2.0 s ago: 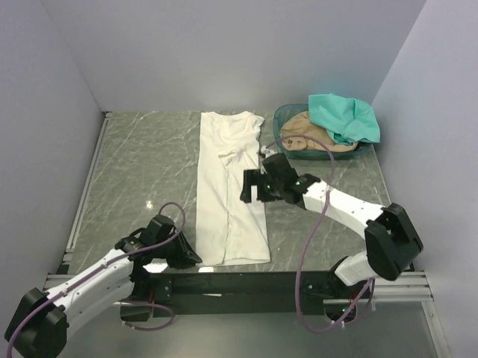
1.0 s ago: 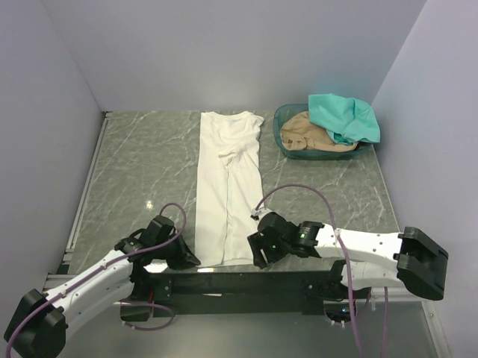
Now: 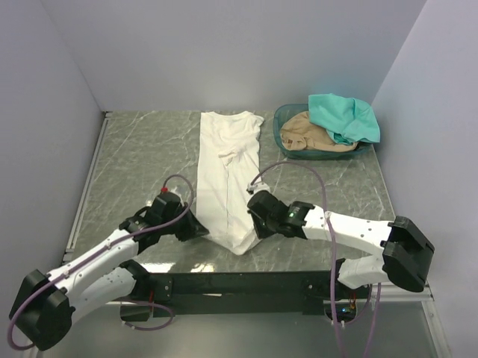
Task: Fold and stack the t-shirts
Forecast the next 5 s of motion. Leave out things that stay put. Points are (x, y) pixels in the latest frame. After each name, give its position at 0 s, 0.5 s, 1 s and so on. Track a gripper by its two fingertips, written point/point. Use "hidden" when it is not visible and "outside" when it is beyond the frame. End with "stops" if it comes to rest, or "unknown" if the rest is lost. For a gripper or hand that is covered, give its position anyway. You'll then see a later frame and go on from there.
white t-shirt with black print: (230, 181) (230, 165) (230, 161) (230, 159) (230, 159) (230, 159) (230, 159) (230, 159) (231, 168) (234, 183) (237, 188)
robot's left gripper: (207, 232)/(207, 232) (211, 179)/(211, 179) (206, 162)/(206, 162) (207, 159)/(207, 159) (198, 162)/(216, 151) (192, 174)/(211, 163) (190, 206)/(206, 198) (201, 206)/(201, 206) (199, 209)/(199, 209) (199, 233)/(199, 233) (197, 209)/(197, 209)
robot's right gripper: (257, 230)/(257, 230) (253, 184)/(253, 184) (251, 161)/(251, 161) (255, 158)/(255, 158) (250, 154)/(266, 154) (254, 175)/(274, 175) (254, 199)/(270, 200) (255, 201)/(264, 203) (260, 206)/(260, 206) (263, 244)/(263, 244) (265, 220)/(265, 220)

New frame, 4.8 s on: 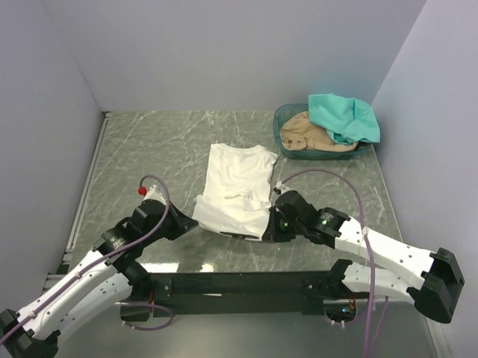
white t-shirt with black print: (236, 192) (238, 180) (237, 172) (237, 169) (238, 168) (238, 168) (238, 168) (238, 168) (212, 162) (163, 152) (137, 146)
robot's left gripper: (197, 223)/(197, 223) (200, 177)/(200, 177) (201, 149)/(201, 149) (209, 135)/(209, 135) (217, 136)/(217, 136) (203, 149)/(222, 140) (198, 168)/(218, 159) (211, 171)/(219, 169) (191, 164)/(192, 164) (134, 154)/(135, 154) (115, 140)/(117, 140)
robot's right gripper: (264, 237)/(264, 237) (269, 194)/(269, 194) (268, 168)/(268, 168) (270, 157)/(270, 157) (272, 156)/(274, 157) (262, 152)/(278, 157) (251, 170)/(267, 174) (266, 180)/(284, 183) (279, 182)/(298, 184) (284, 182)/(303, 185) (286, 183)/(305, 187)

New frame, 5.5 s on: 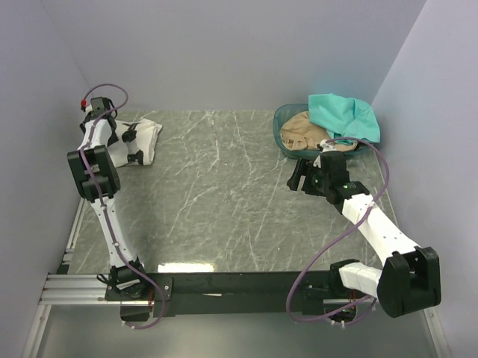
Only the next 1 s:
robot's left gripper: (95, 150)/(108, 145) (101, 129)/(123, 116) (172, 168)/(194, 160)
robot's right gripper: (288, 183)/(308, 187) (292, 177)/(312, 182) (301, 179)/(323, 185)

